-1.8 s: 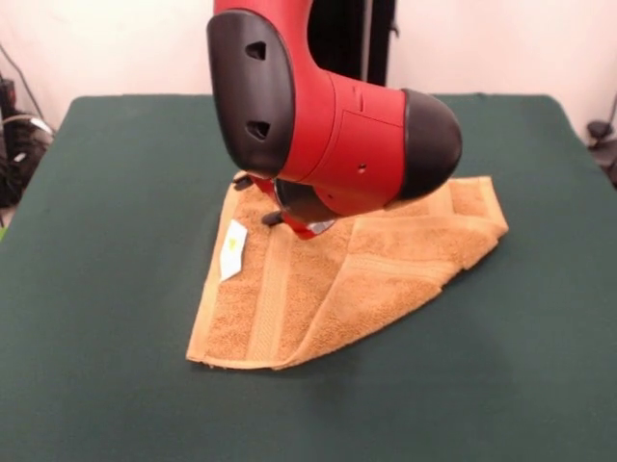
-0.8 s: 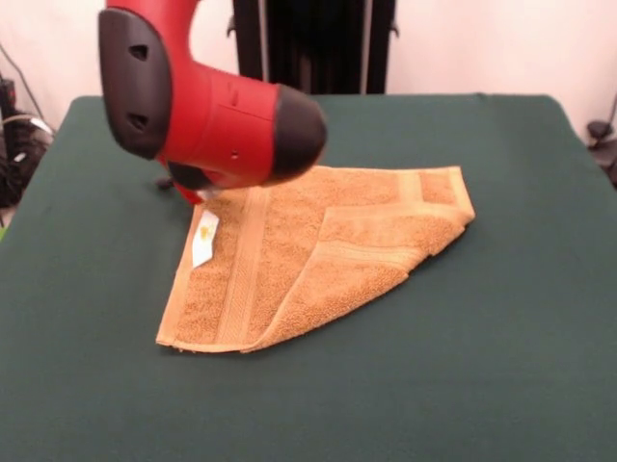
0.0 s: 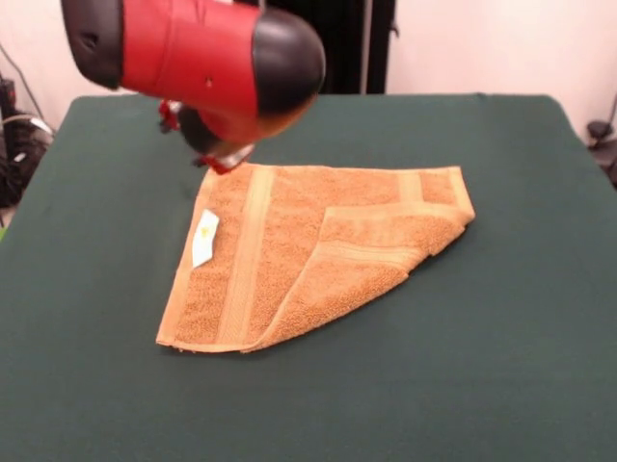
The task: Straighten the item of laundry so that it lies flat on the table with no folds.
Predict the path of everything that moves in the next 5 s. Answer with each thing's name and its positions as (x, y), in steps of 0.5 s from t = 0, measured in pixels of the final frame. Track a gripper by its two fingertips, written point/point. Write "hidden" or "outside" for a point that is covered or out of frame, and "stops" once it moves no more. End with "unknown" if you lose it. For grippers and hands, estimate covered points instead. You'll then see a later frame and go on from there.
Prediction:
orange towel: (294, 243) (294, 243) (294, 243) (295, 243) (298, 244) (299, 244) (301, 244) (299, 245) (290, 246) (254, 254) (246, 258)
gripper: (195, 164)/(173, 138) (245, 172)/(212, 157) (231, 185)/(197, 183) (273, 202)/(242, 207) (304, 213)/(277, 224) (308, 210)/(284, 225) (319, 213)/(292, 229) (304, 221)/(273, 237) (171, 240)/(139, 258) (119, 231)/(82, 248) (198, 145)/(161, 166)

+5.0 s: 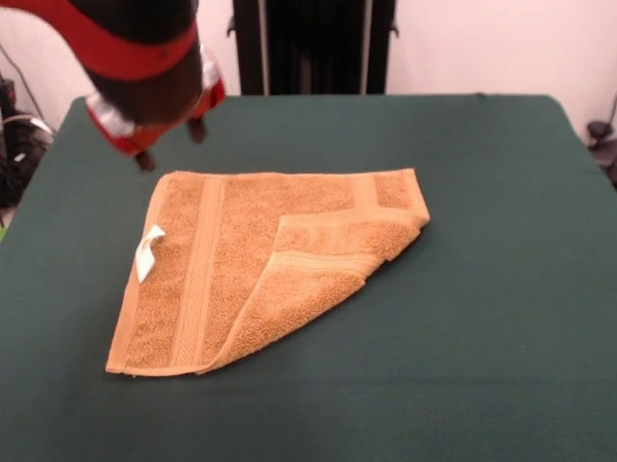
gripper: (194, 150)/(157, 171) (268, 110)/(233, 140) (285, 182)/(246, 211) (280, 259)/(243, 285) (304, 271)/(271, 296) (310, 277)/(278, 301) (306, 278)/(275, 302) (293, 272)/(260, 297) (263, 275)/(227, 299) (242, 292)/(205, 314) (256, 300)/(222, 322)

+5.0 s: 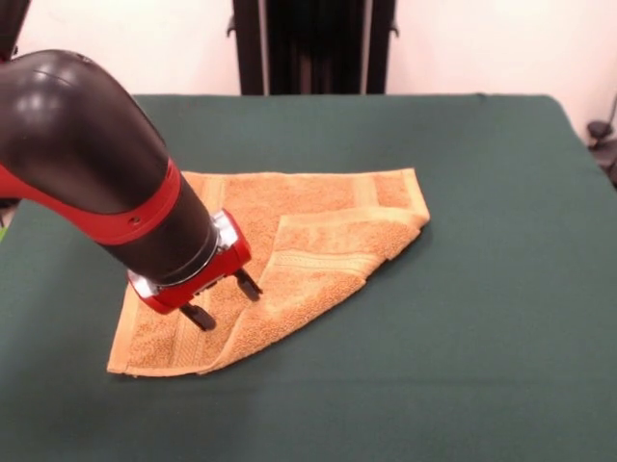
gripper: (257, 300)/(223, 322) (255, 299)/(221, 321) (258, 299)/(224, 321) (278, 285)/(245, 309) (283, 283)/(250, 307) (275, 291)/(243, 314) (276, 292)/(243, 315) (279, 291)/(246, 314) (284, 294)/(251, 317) (285, 296)/(253, 319) (297, 299)/(264, 322)

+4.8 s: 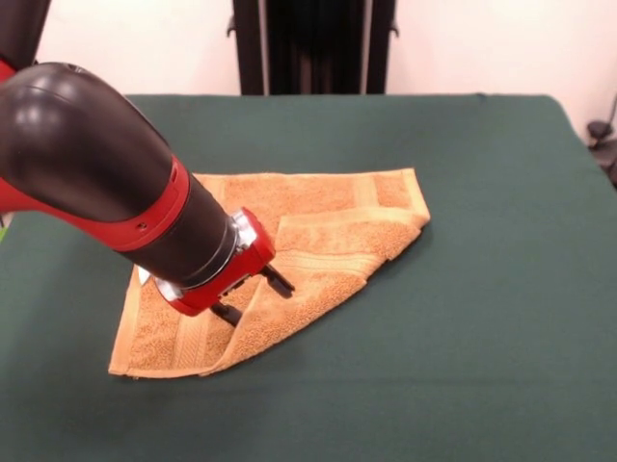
orange towel: (248, 259) (252, 258) (255, 258) (261, 257) (271, 258) (276, 262) (276, 264) (276, 261) (279, 254) (287, 244) (302, 261)
gripper: (291, 298)/(258, 321) (311, 297)/(280, 322) (336, 290)/(306, 315) (350, 287)/(320, 312) (375, 285)/(345, 312) (390, 284)/(361, 310) (393, 300)/(358, 320) (392, 303)/(354, 314) (380, 247)/(343, 257) (428, 208)/(392, 221) (487, 200)/(450, 217)

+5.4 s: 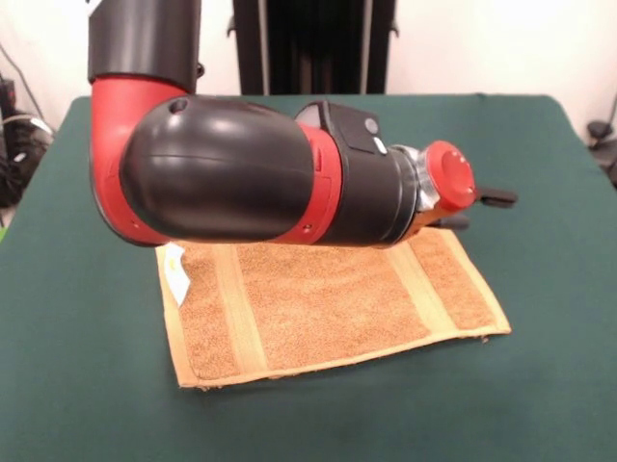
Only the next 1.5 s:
gripper: (514, 206)/(478, 222) (462, 221)/(427, 232) (369, 199)/(333, 205) (335, 200)/(291, 201)

